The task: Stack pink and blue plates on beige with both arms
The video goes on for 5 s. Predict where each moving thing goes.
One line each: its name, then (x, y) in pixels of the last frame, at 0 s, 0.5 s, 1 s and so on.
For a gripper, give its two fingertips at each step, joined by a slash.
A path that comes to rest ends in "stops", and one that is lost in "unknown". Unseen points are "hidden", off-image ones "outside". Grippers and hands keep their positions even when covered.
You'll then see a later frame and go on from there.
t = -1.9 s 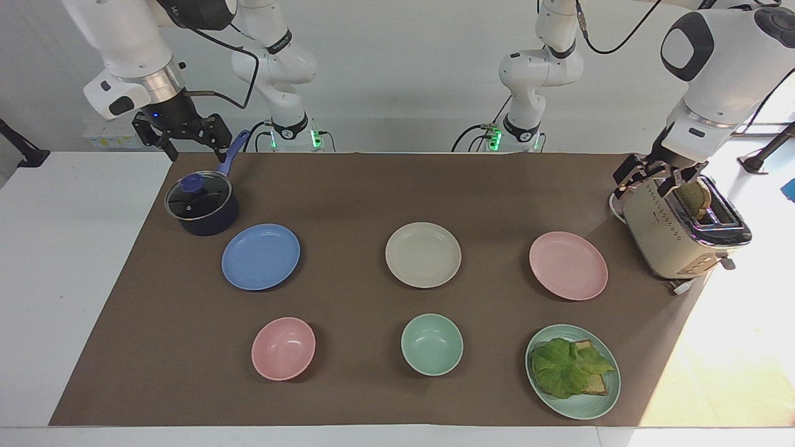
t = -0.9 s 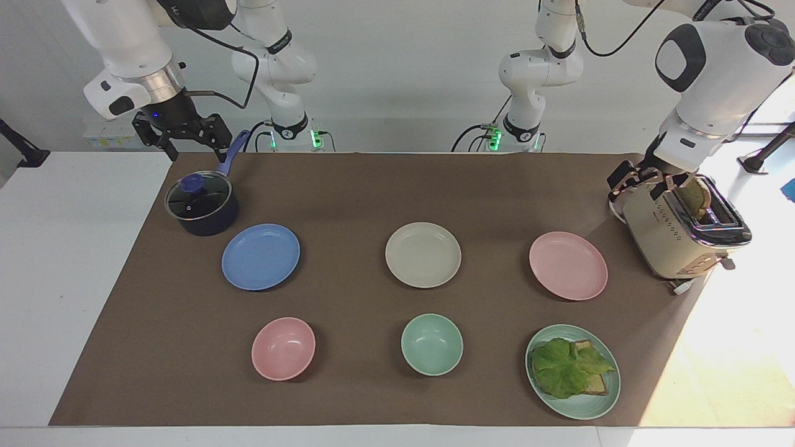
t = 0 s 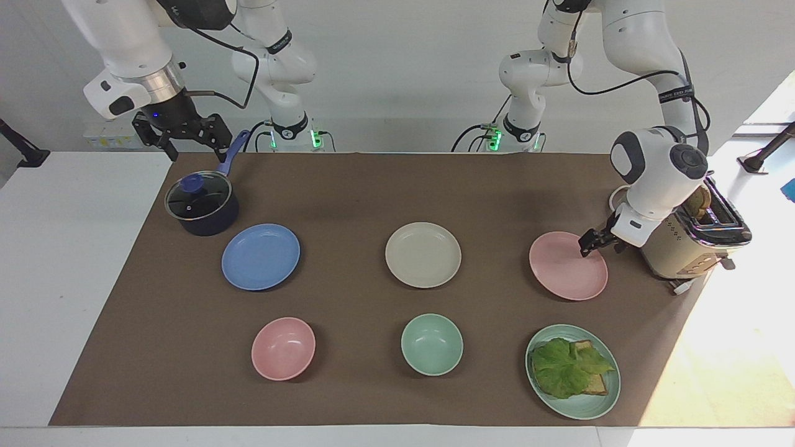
pink plate: (568, 266) (568, 266) (565, 261) (564, 256) (544, 255) (479, 248) (429, 246) (424, 253) stops
robot's left gripper: (586, 253)/(617, 249) (584, 257)/(614, 253) (587, 253)/(596, 251) (599, 247)/(601, 246) (596, 240)/(597, 240) (501, 234)/(503, 233) (460, 236)/(461, 235) (462, 240)/(488, 235) (550, 214)/(585, 210) (603, 197)/(640, 193) (606, 194)/(644, 190)
robot's right gripper: (176, 157)/(222, 159) (176, 157)/(222, 159) (176, 157)/(222, 159) (176, 157)/(222, 159) (176, 157)/(222, 159) (176, 157)/(221, 159) (175, 158)/(220, 160) (170, 161)/(215, 163) (166, 167)/(213, 169) (170, 205)/(215, 206) (173, 253)/(212, 253)

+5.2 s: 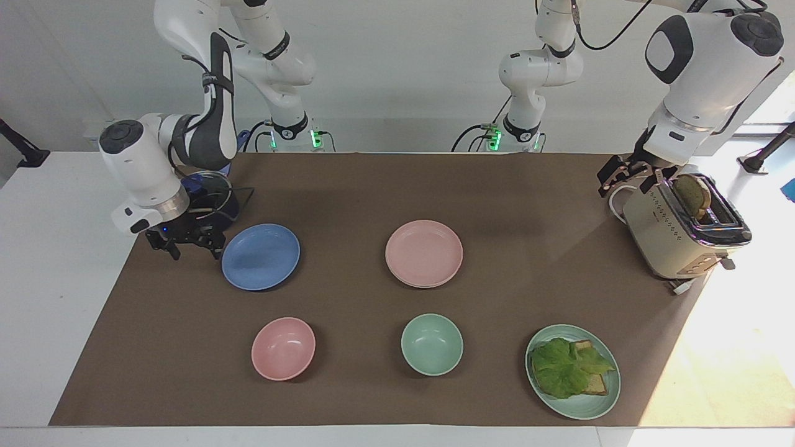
blue plate: (261, 257) (261, 257) (264, 257) (272, 264) (315, 257) (385, 249) (426, 244) (427, 247) stops
robot's right gripper: (178, 257)/(216, 257) (206, 261)/(239, 259) (223, 262)/(243, 261) (235, 263)/(237, 263) (268, 255)/(270, 254) (346, 245)/(348, 245) (388, 241)/(390, 241) (390, 243)/(392, 243) (379, 243)/(402, 242) (324, 243)/(360, 245) (226, 211)/(263, 218)

